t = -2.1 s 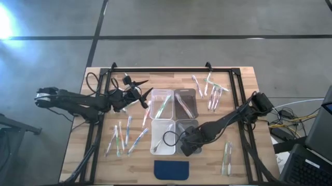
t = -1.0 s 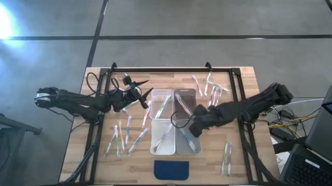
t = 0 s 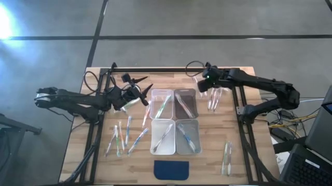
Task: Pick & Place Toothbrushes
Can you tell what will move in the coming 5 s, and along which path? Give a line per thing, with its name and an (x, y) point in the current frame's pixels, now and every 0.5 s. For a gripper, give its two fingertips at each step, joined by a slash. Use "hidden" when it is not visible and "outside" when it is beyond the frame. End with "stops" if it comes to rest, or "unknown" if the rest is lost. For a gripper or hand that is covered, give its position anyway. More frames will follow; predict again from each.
pink wrapped toothbrush: (208, 84) (208, 84) (207, 84) (206, 84) (205, 85) (204, 86) (202, 83) (197, 83) (190, 92) (185, 99) (184, 102)
robot's right gripper: (207, 83)/(210, 82) (206, 81)/(210, 81) (203, 86)/(208, 85) (204, 88)/(208, 88) (204, 90)/(207, 90) (205, 92)/(205, 92) (203, 88)/(203, 88) (200, 90)/(200, 89) (193, 101)/(194, 100) (190, 106)/(190, 105) (190, 108)/(190, 108)

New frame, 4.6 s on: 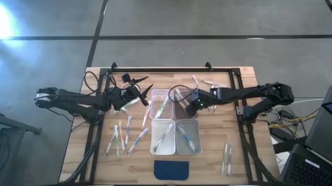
robot's left gripper: (148, 77)/(153, 84) (148, 77)/(153, 84) (148, 77)/(153, 84) (148, 77)/(153, 84) (148, 77)/(153, 84) (148, 77)/(153, 84) (143, 75)/(149, 82) (143, 73)/(148, 79) (141, 72)/(144, 79) (137, 72)/(139, 79) (131, 72)/(131, 79)
robot's right gripper: (189, 107)/(189, 106) (190, 108)/(190, 108) (189, 109)/(190, 109) (188, 110)/(189, 110) (187, 111)/(190, 109) (183, 107)/(186, 103) (193, 96)/(195, 94) (206, 95)/(206, 95) (204, 108)/(204, 108) (204, 110)/(204, 110) (207, 106)/(207, 106)

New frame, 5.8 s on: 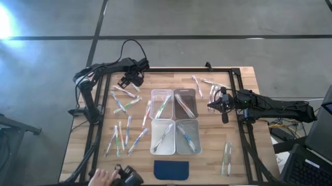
green wrapped toothbrush: (132, 83) (132, 83) (132, 83) (134, 81) (136, 77) (137, 71) (145, 74) (157, 85) (164, 95) (163, 105) (163, 105)
robot's left gripper: (131, 76)/(127, 80) (130, 76)/(126, 81) (130, 77)/(126, 81) (129, 78)/(128, 79) (125, 76)/(125, 77) (125, 70)/(125, 71) (144, 77)/(145, 77) (157, 92)/(158, 92) (160, 99)/(161, 100) (160, 103)/(160, 104) (157, 104)/(157, 104)

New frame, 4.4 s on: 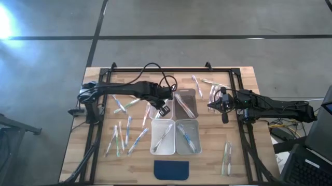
robot's left gripper: (160, 103)/(160, 104) (158, 103)/(158, 104) (157, 106)/(157, 106) (158, 108)/(159, 109) (158, 108)/(159, 109) (159, 107)/(161, 110) (154, 107)/(157, 111) (148, 102)/(151, 106) (146, 96)/(148, 101) (140, 93)/(144, 98) (133, 88)/(137, 92)

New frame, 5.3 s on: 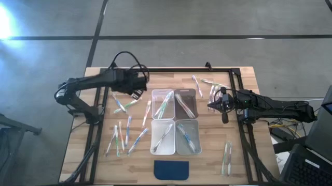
robot's left gripper: (125, 83)/(129, 86) (115, 82)/(119, 84) (124, 83)/(124, 87) (127, 87)/(125, 91) (130, 88)/(128, 91) (129, 86)/(131, 88) (139, 88)/(142, 87) (140, 87)/(144, 85) (140, 87)/(143, 84) (137, 89)/(140, 86) (137, 89)/(139, 86)

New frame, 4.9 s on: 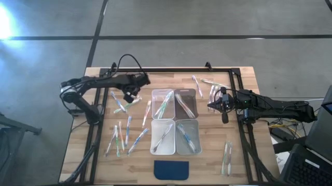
purple wrapped toothbrush: (125, 92) (125, 92) (125, 92) (125, 92) (125, 92) (128, 86) (131, 78) (135, 70) (149, 69) (163, 75) (168, 87)
robot's left gripper: (137, 89)/(139, 85) (133, 92)/(134, 88) (129, 96)/(130, 93) (128, 95)/(130, 92) (130, 96)/(131, 92) (130, 94)/(131, 93) (136, 83)/(136, 82) (141, 74)/(142, 74) (145, 72)/(146, 72) (156, 77)/(157, 78) (161, 88)/(162, 89)

